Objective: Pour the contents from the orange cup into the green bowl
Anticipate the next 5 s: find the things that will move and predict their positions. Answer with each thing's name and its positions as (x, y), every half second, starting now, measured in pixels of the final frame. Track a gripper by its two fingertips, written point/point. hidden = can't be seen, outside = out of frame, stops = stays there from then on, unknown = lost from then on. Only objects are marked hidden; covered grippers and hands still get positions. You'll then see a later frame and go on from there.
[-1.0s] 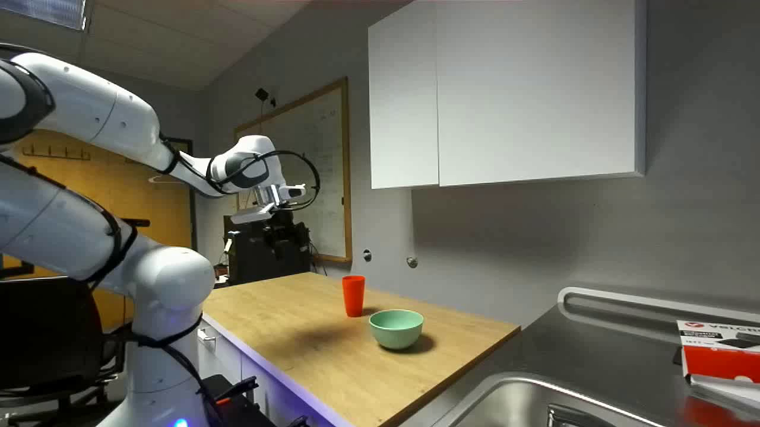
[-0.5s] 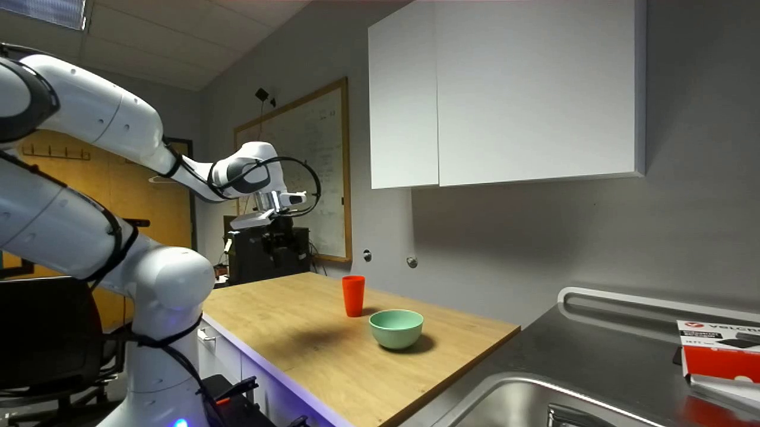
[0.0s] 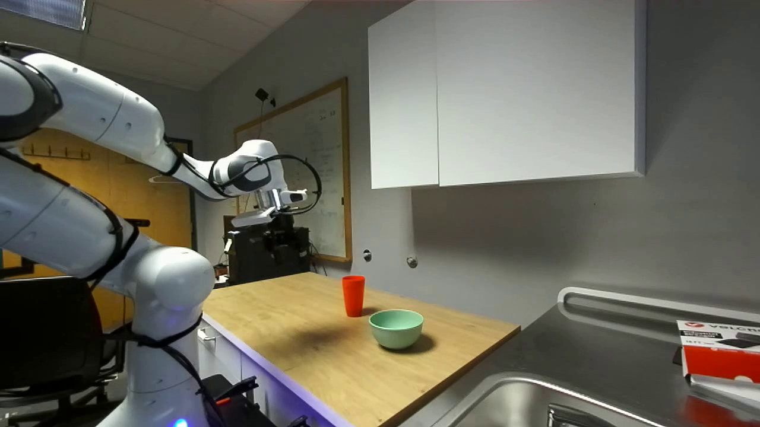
orange cup: (354, 295) (354, 295) (354, 295) (354, 295) (354, 295) (354, 294) (359, 292) (369, 288) (381, 282) (389, 283) (389, 273)
gripper: (303, 263)/(282, 264) (311, 258)/(289, 259) (322, 250)/(301, 251) (339, 255)/(318, 254) (352, 273)/(332, 271) (358, 283)/(342, 280) (357, 283)/(352, 282) (360, 280)/(359, 280) (375, 271)/(374, 270) (382, 272)/(381, 271) (382, 265)/(381, 264)

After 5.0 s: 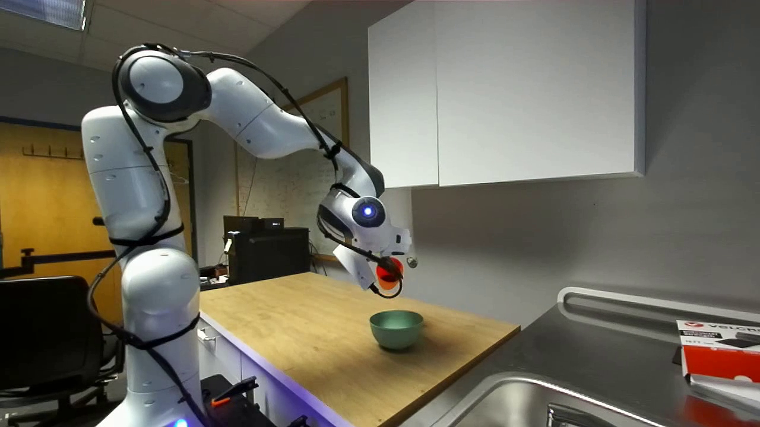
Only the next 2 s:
orange cup: (389, 273) hidden hidden hidden (375, 261)

